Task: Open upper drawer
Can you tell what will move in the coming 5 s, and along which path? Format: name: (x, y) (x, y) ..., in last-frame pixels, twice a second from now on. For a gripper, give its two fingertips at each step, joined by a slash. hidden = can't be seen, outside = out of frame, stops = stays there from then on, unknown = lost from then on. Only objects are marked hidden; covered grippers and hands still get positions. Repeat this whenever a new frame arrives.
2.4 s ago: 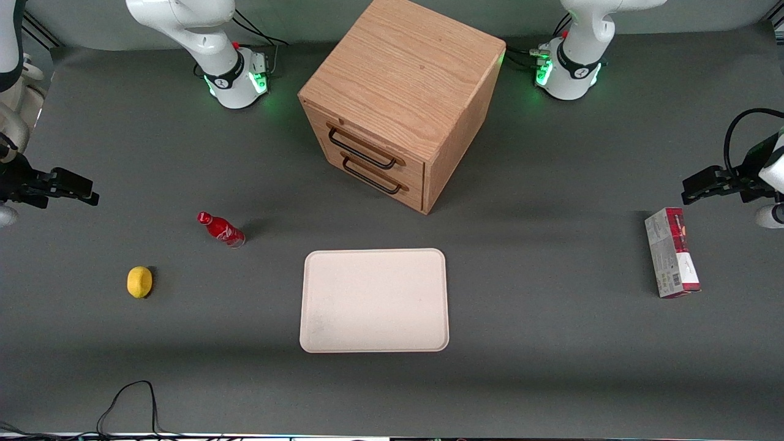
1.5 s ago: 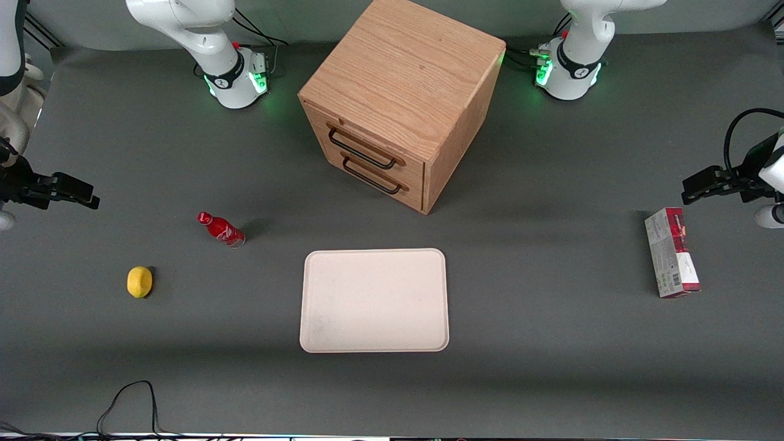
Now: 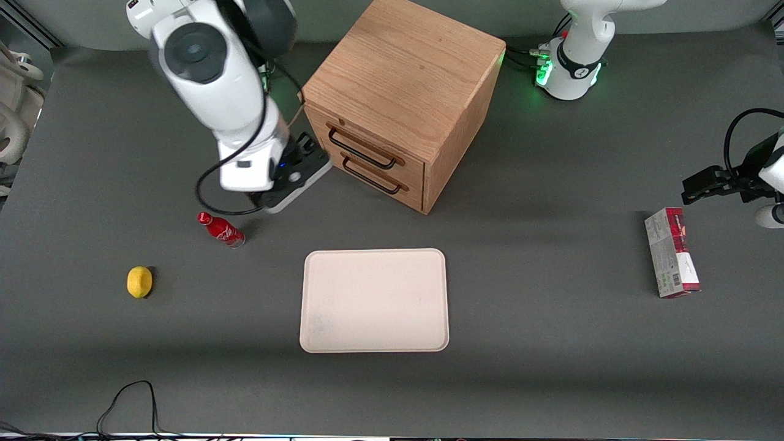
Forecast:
wooden upper drawer with black handle: (396, 104) (396, 104) (396, 104) (396, 104) (396, 104) (395, 105) (394, 107) (392, 110) (382, 124) (369, 144) (358, 161)
gripper: (279, 203)/(314, 174) (311, 177)/(341, 145) (323, 163)/(349, 131) (328, 172)/(352, 140) (331, 177)/(354, 146) (332, 180)/(353, 149) (337, 188)/(358, 158) (338, 193)/(359, 163) (325, 215)/(347, 184) (307, 234)/(331, 202) (296, 251)/(320, 219)

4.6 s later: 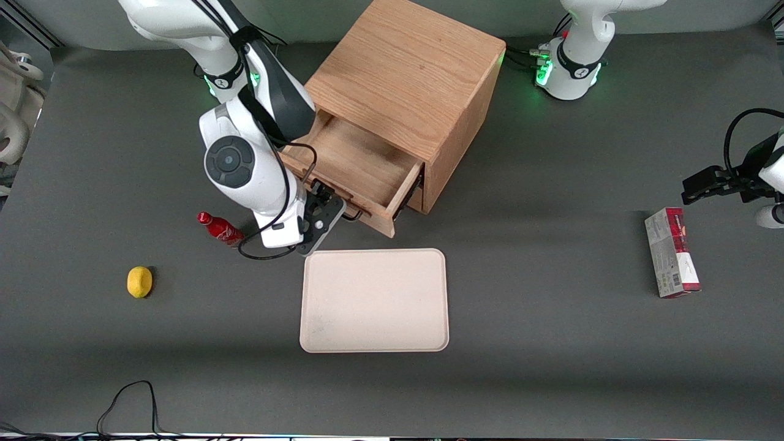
wooden upper drawer with black handle: (365, 149) (355, 165) (344, 181) (340, 187) stops
gripper: (303, 239)/(327, 207) (291, 255)/(316, 224) (275, 272)/(302, 243) (268, 278)/(296, 250) (262, 279)/(291, 248) (210, 275)/(249, 246) (96, 260)/(146, 253) (84, 252)/(131, 257) (62, 251)/(110, 257) (49, 231)/(93, 235) (47, 222)/(91, 226)

